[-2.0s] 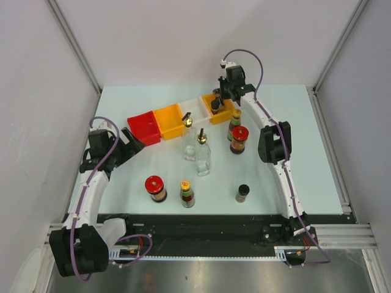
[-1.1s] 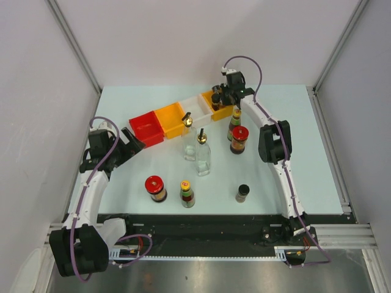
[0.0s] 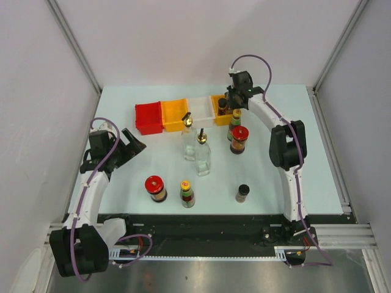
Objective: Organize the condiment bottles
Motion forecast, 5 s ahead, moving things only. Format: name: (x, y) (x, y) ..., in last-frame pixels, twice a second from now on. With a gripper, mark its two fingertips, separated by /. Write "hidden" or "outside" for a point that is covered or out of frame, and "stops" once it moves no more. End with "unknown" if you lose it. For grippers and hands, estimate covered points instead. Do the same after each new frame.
robot's right gripper: (232, 106)/(234, 106) (225, 86)/(233, 86) (222, 94)/(234, 93) (224, 91)/(235, 91) (225, 91)/(233, 91) (225, 91)/(233, 91) (220, 92)/(227, 91) (226, 95)/(231, 95) (226, 101)/(233, 101) (228, 106)/(234, 105) (226, 103)/(233, 103)

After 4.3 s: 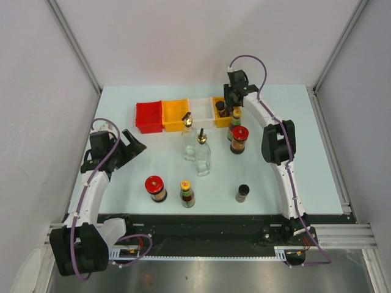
red bin: (149, 117) (149, 116) (150, 116) (150, 115) (150, 114) (151, 114) (151, 113) (152, 112) (152, 112) (154, 111) (159, 109)
orange-yellow bin: (175, 115) (176, 115) (176, 115) (176, 114) (176, 114) (177, 113) (177, 113) (177, 112) (178, 112) (180, 112) (184, 111)
white bin: (202, 114) (202, 113) (202, 113) (202, 113) (203, 113) (203, 113) (203, 113) (204, 113) (204, 112) (206, 113) (210, 114)
yellow bin: (227, 112) (227, 112) (227, 112) (228, 112) (228, 112) (228, 112) (229, 113) (229, 113) (229, 113) (231, 114) (236, 116)
robot's right gripper: (227, 105)/(234, 105) (227, 105)/(234, 104) (225, 100)/(232, 100) (227, 103)/(230, 103) (229, 106)/(233, 106) (228, 100)/(233, 100) (227, 102)/(233, 102) (223, 110)/(230, 109) (222, 111)/(229, 111) (227, 108)/(228, 108) (230, 111)/(232, 111)

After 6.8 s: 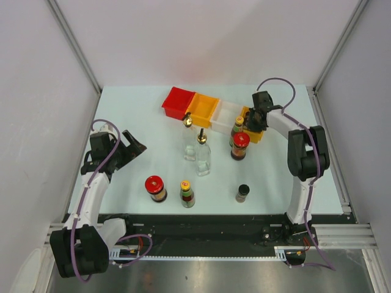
red bin: (178, 103) (187, 98) stops
orange-yellow bin: (202, 110) (209, 108) stops
black-capped spice jar: (250, 120) (255, 126) (253, 126) (253, 126) (252, 125) (252, 125) (255, 125) (257, 121) (261, 106) (256, 100) (234, 120)
robot's left gripper: (130, 159)/(145, 147) (130, 158)/(145, 147) (130, 158)/(145, 147) (130, 158)/(145, 147) (130, 158)/(145, 147) (130, 158)/(145, 147) (130, 158)/(145, 147) (130, 158)/(145, 147) (130, 157)/(145, 146) (135, 125)/(149, 118) (184, 101)/(192, 103)
robot's right gripper: (252, 131)/(252, 131) (255, 135)/(256, 136) (253, 119)/(262, 121) (251, 125)/(259, 127) (249, 123)/(258, 126) (249, 123)/(257, 126) (254, 125)/(257, 126) (256, 121)/(261, 122) (261, 103)/(267, 105) (257, 94)/(264, 94) (228, 123)/(231, 117)

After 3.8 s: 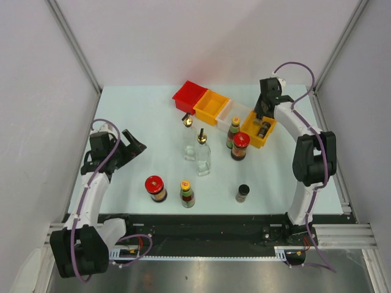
black-capped spice jar: (260, 114) (264, 94) (241, 111) (223, 137) (221, 141) (221, 141) (220, 141) (219, 140) (218, 138) (217, 126) (226, 111)
robot's left gripper: (130, 158)/(145, 147) (132, 138)/(146, 129) (163, 101)/(173, 101) (209, 107)/(213, 111) (214, 119)/(217, 123) (215, 130)/(220, 134) (215, 131)/(220, 134) (216, 130)/(222, 133) (217, 127)/(222, 130) (218, 119)/(224, 121) (222, 100)/(230, 101)
robot's right gripper: (259, 111)/(265, 113) (261, 90)/(268, 91) (240, 108)/(245, 104) (218, 141)/(220, 134) (217, 141)/(219, 134) (214, 140)/(217, 134) (213, 142)/(216, 136) (214, 141)/(218, 135) (215, 139)/(218, 133) (214, 133)/(226, 120) (239, 115)/(261, 106)

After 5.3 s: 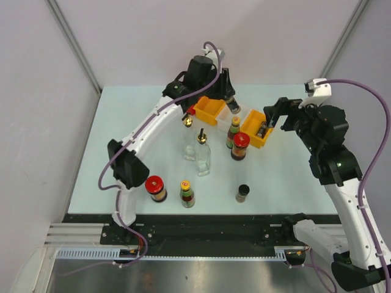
black-capped spice jar: (232, 103) (226, 103) (227, 105) (230, 112) hidden hidden hidden (227, 114) stops
robot's left gripper: (226, 92)/(235, 93) (221, 92)/(230, 93) (224, 96)/(233, 99) (229, 105)/(237, 109) (227, 109)/(235, 112) (225, 108)/(232, 111) (222, 108)/(235, 114) (221, 105)/(237, 112) (221, 93)/(239, 100) (214, 90)/(233, 96) (209, 90)/(229, 97)
robot's right gripper: (265, 107)/(290, 105) (269, 119)/(273, 119) (261, 122)/(262, 122) (261, 127)/(261, 127) (260, 129)/(261, 129) (260, 128)/(261, 129) (259, 128)/(261, 129) (256, 127)/(266, 130) (256, 117)/(266, 120) (255, 117)/(264, 119) (262, 125)/(270, 127)

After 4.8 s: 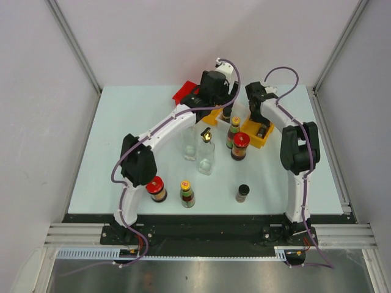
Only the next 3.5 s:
robot's left gripper: (210, 89)/(230, 96) (207, 92)/(227, 99) (198, 90)/(219, 96) (189, 92)/(210, 96) (182, 94)/(204, 96) (181, 97)/(202, 98) (181, 99)/(202, 101) (181, 101)/(201, 102)
robot's right gripper: (259, 122)/(267, 124) (260, 126)/(269, 128) (262, 124)/(269, 126) (266, 115)/(269, 116) (267, 97)/(270, 98) (263, 114)/(272, 116) (257, 119)/(268, 122) (256, 121)/(267, 123)

